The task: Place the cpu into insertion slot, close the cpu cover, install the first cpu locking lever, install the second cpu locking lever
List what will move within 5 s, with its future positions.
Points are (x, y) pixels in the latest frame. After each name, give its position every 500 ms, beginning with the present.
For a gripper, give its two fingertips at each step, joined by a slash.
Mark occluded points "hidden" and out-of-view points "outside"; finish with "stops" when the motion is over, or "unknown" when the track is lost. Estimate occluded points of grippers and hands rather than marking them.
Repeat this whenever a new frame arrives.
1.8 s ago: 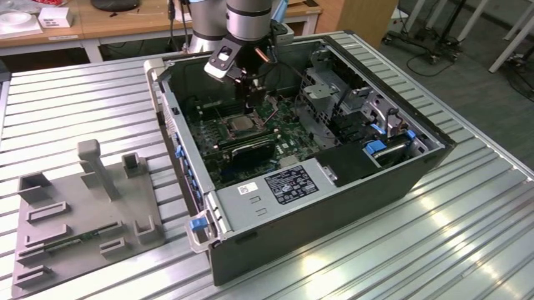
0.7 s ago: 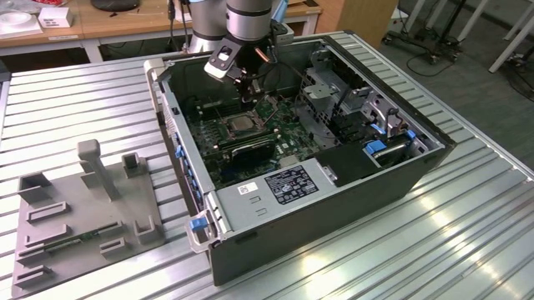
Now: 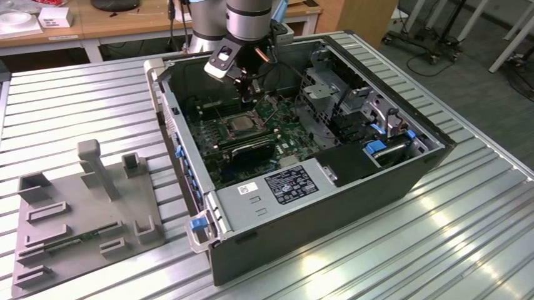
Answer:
gripper: (246, 110)/(246, 110) (246, 110)/(246, 110) (246, 113)/(246, 113) (246, 116)/(246, 116) (246, 119)/(245, 119) (245, 121)/(245, 120) stops

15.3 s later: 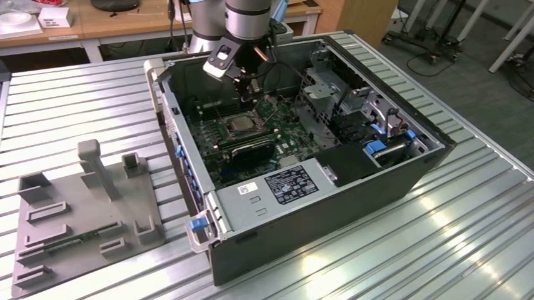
gripper: (245, 109)/(245, 109) (245, 109)/(245, 109) (245, 108)/(245, 108) (245, 108)/(245, 108) (245, 107)/(245, 107) (245, 107)/(245, 107) (246, 107)/(246, 107) (249, 106)/(249, 106) (254, 105)/(254, 105) (258, 104)/(258, 103) (263, 102)/(263, 102)

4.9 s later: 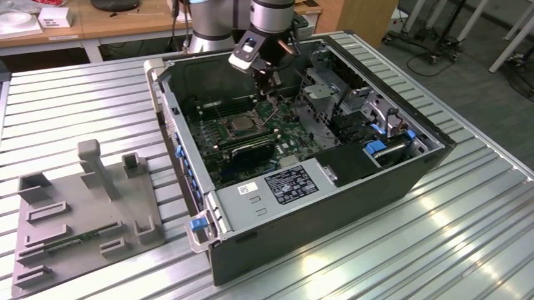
gripper: (262, 103)/(262, 102) (267, 101)/(267, 101) (272, 100)/(271, 100) (272, 100)/(272, 100) (275, 99)/(275, 99) (279, 99)/(278, 98) (281, 98)/(281, 98) stops

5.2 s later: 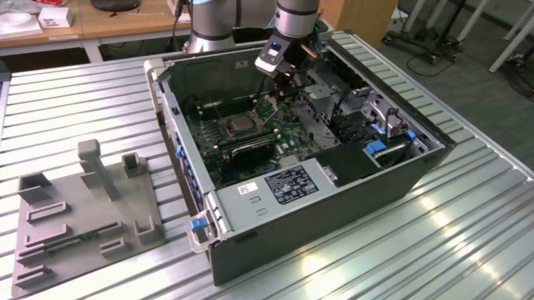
metal CPU socket cover: (265, 110) (265, 110) (265, 110) (265, 110) (263, 110) (259, 109) (255, 110) (251, 114) (247, 117) (243, 121) (241, 123)
gripper: (282, 102)/(282, 102) (282, 103)/(281, 103) (282, 103)/(281, 103) (281, 103)/(281, 103) (278, 104)/(278, 104) (272, 106)/(272, 106) (269, 106)/(269, 106) (267, 107)/(266, 107) (264, 108)/(264, 107) stops

